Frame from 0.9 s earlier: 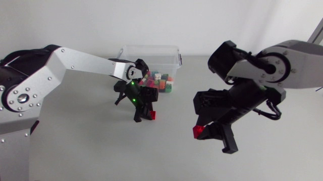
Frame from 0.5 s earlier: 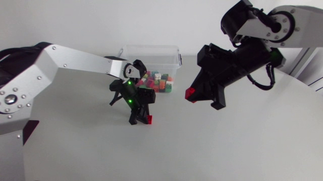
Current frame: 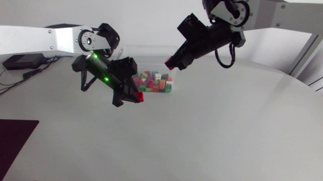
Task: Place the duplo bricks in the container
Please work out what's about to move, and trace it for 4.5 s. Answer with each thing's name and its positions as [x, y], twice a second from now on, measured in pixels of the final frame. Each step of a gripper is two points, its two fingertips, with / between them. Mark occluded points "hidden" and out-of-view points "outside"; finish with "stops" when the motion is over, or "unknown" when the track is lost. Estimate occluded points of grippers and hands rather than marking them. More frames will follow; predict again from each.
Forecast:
red duplo brick: [139, 97] [134, 65] [129, 40] [129, 39] [135, 39] [140, 77] [135, 77] [132, 78] stops
red duplo brick: [171, 63] [163, 50] [159, 53] [165, 77] stops
robot's left gripper: [138, 97]/[139, 103] [132, 62]/[135, 67] [128, 39]/[132, 43] [128, 41]/[133, 44] [133, 41]/[138, 43] [132, 43]/[146, 49] [98, 38]/[118, 45] [68, 47]/[92, 55] [46, 63]/[75, 72] [36, 85]/[67, 94]
robot's right gripper: [166, 66]/[170, 62] [160, 49]/[165, 46] [154, 48]/[159, 46] [153, 55]/[168, 50] [172, 63]/[189, 56] [197, 68]/[216, 60] [229, 68]/[251, 61] [253, 73]/[282, 65] [271, 92]/[305, 86] [271, 104]/[306, 100]

